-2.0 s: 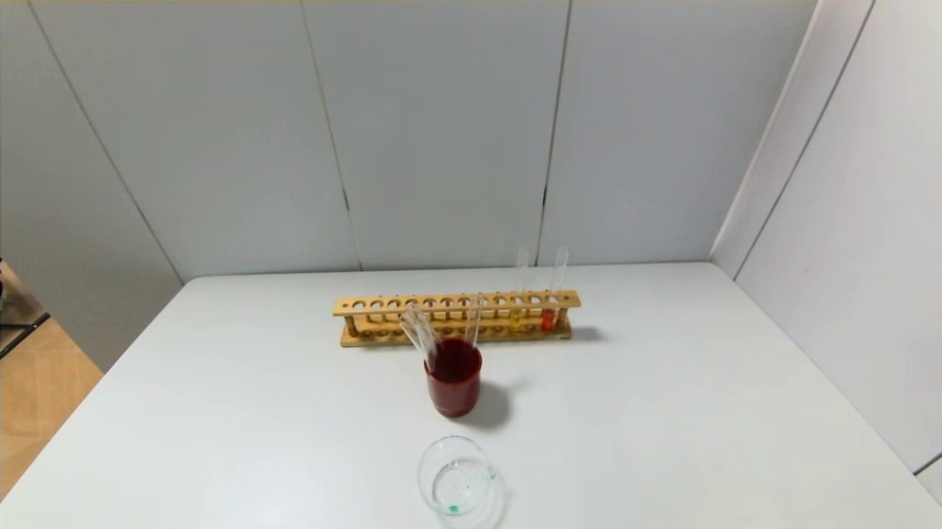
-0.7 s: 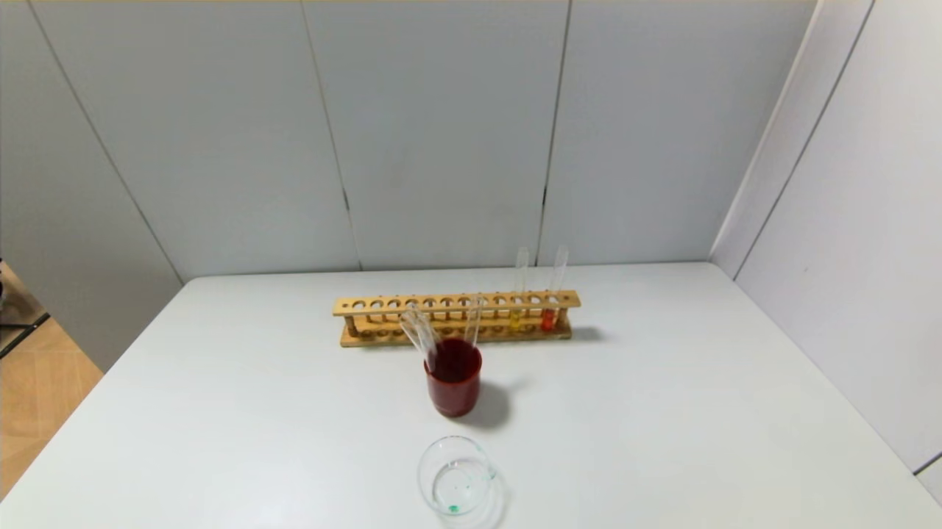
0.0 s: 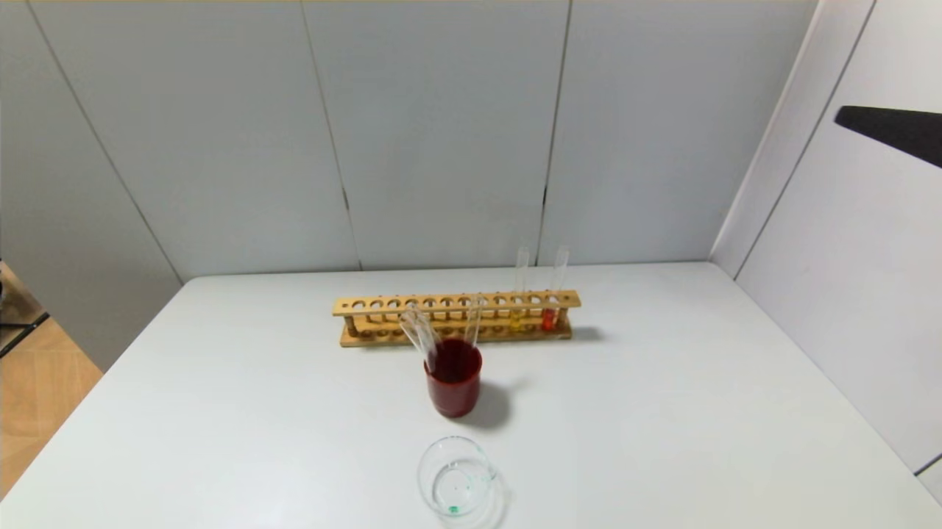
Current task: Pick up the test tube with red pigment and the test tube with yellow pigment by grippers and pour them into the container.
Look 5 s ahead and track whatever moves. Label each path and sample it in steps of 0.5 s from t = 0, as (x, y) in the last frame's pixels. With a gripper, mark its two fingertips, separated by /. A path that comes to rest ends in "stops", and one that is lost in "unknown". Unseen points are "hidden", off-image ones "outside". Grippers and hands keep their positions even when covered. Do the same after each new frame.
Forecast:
test tube with red pigment: (555, 288) (555, 288) (555, 288) (555, 288) (555, 288) (555, 288) (555, 288) (556, 286) (558, 278) (589, 212) (648, 142)
robot's right gripper: (856, 102)/(926, 115) (665, 161)/(719, 162) (597, 246)/(640, 233) (569, 288)/(610, 268) (548, 281)/(587, 261) (537, 283)/(575, 263) (535, 279)/(563, 264) (540, 268)/(547, 265) (545, 258)/(553, 255) (569, 188)/(578, 184) (618, 98)/(630, 95)

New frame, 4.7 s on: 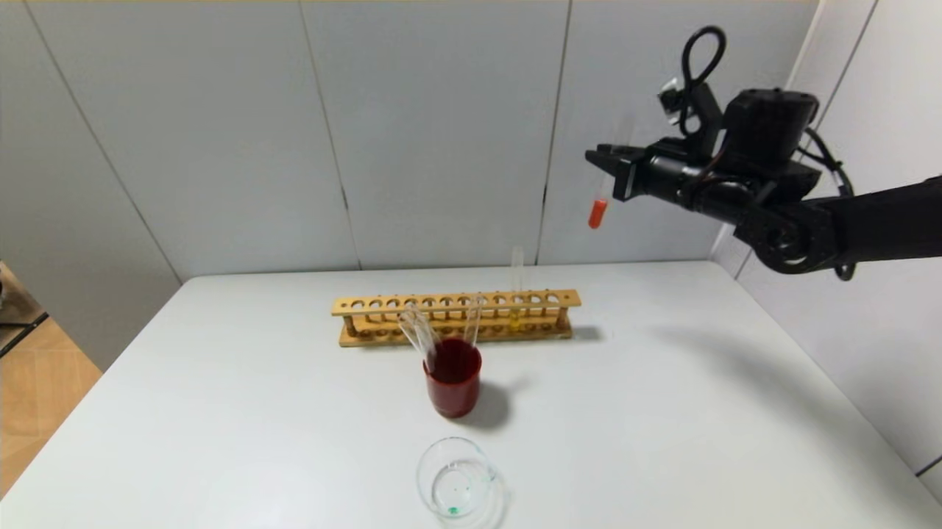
test tube with red pigment: (611, 172) (681, 116) (662, 223) (637, 342) (615, 399) (594, 401) (573, 402) (547, 405) (531, 406) stops
robot's right gripper: (591, 146)/(600, 142) (649, 82)/(660, 79) (668, 238)/(679, 226) (614, 366)/(621, 347) (565, 403)/(569, 385) (546, 395)/(549, 379) (532, 407)/(532, 390) (514, 407)/(513, 390) (508, 412)/(505, 396) (510, 408)/(506, 393) (510, 401)/(505, 387)

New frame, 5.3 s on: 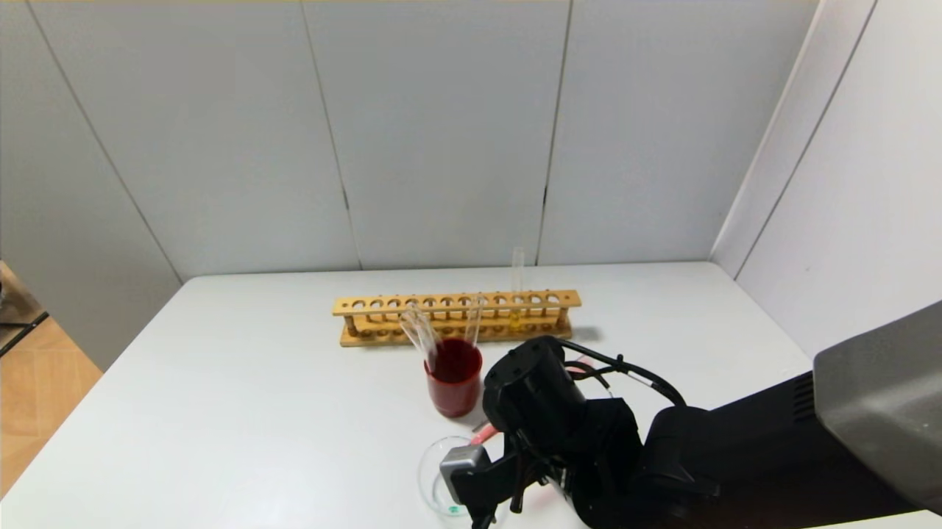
test tube with red pigment: (533, 400) (532, 399) (534, 395) (529, 389) (524, 382) (524, 381) (518, 382) (511, 394) (495, 397) (479, 371) (486, 343)
robot's right gripper: (513, 402)/(507, 388) (512, 401)/(507, 387) (515, 397)/(508, 383) (504, 389)/(497, 376) (506, 386)/(499, 373) (506, 384)/(497, 371) (499, 385)/(491, 372) (496, 387)/(490, 373) (477, 416)/(478, 398) (448, 317)/(464, 308) (485, 285)/(501, 283)

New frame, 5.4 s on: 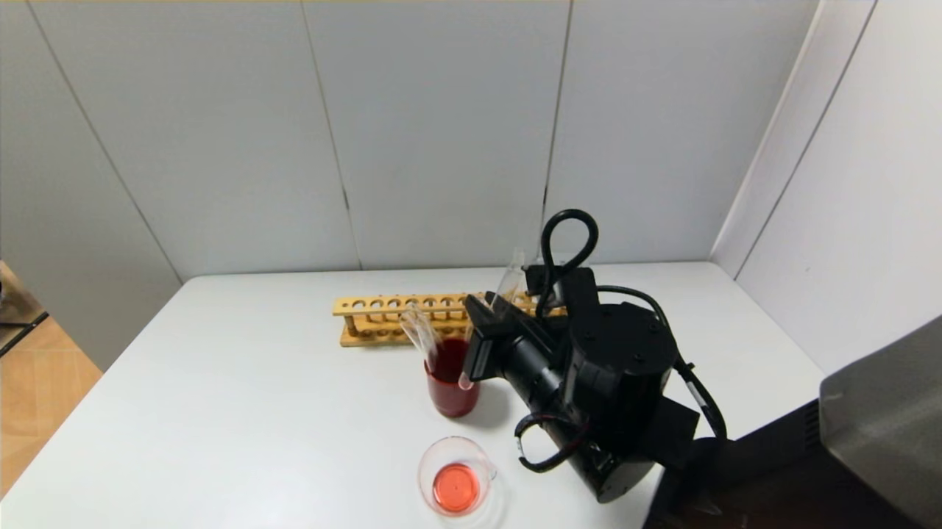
test tube with red pigment: (492, 320) (484, 330) (476, 340) (471, 349) (472, 356) (474, 362) stops
robot's right gripper: (478, 299)/(493, 299) (471, 279)/(485, 279) (468, 299)/(482, 299) (448, 315)/(498, 312) (450, 299)/(519, 294) (508, 255)/(586, 243) (582, 315)/(660, 307) (573, 321)/(645, 319) (537, 284)/(596, 282) (523, 272)/(577, 268) (521, 269)/(575, 266)

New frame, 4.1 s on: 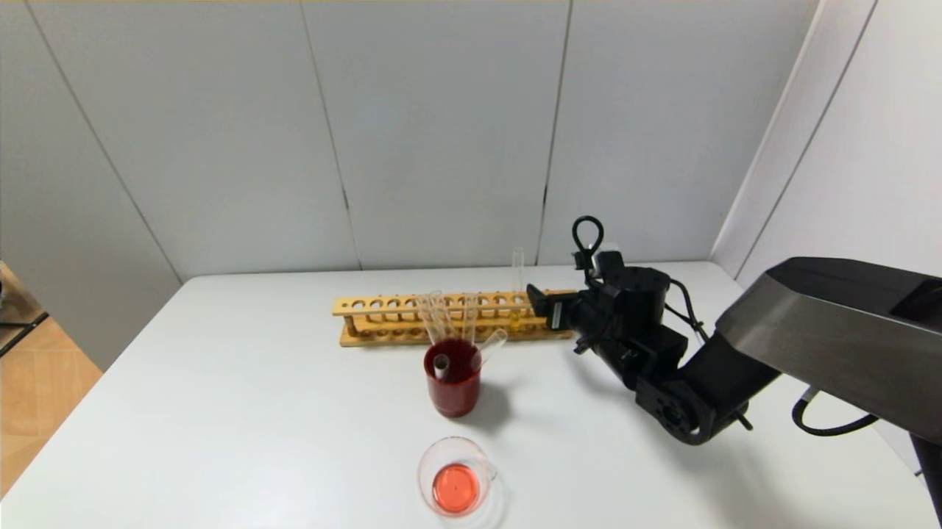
robot's right gripper: (534, 282)/(591, 280) (520, 269)/(574, 266) (526, 269)/(581, 265) (534, 276)/(594, 269) (509, 290)/(567, 279) (492, 284)/(547, 273) (497, 278)/(550, 268) (493, 284)/(546, 273) (491, 284)/(535, 274) (509, 277)/(518, 275) (514, 267)/(523, 266)

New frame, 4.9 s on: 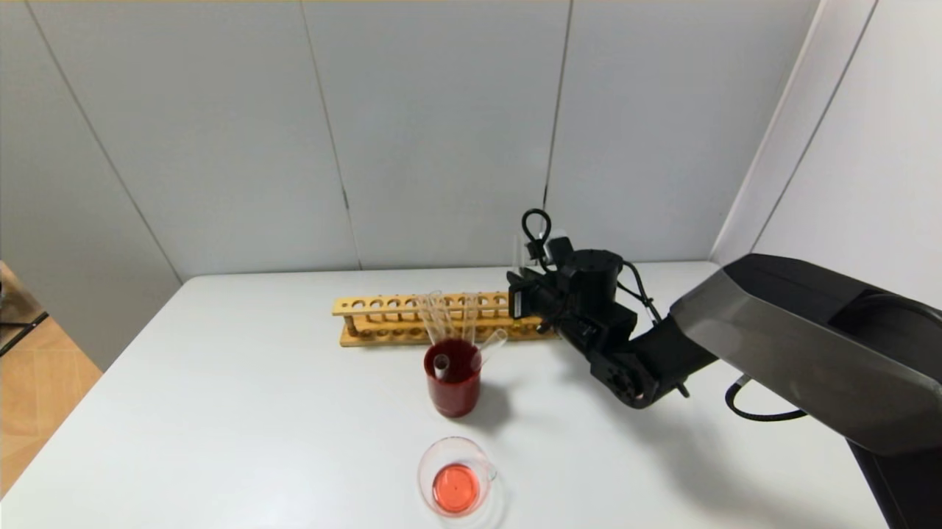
test tube with yellow pigment: (518, 279) (527, 246) (540, 210) (577, 178) (586, 275) (574, 391) (557, 413) (544, 426) (539, 417) (538, 399) (529, 396)
robot's right gripper: (514, 269)/(522, 268) (522, 244)/(531, 243) (532, 201)/(541, 201) (573, 151)/(585, 148) (579, 264)/(591, 257) (565, 390)/(574, 378) (537, 420)/(544, 407) (520, 421)/(525, 408) (523, 423)/(524, 410) (526, 401)/(525, 389) (520, 393)/(517, 381)

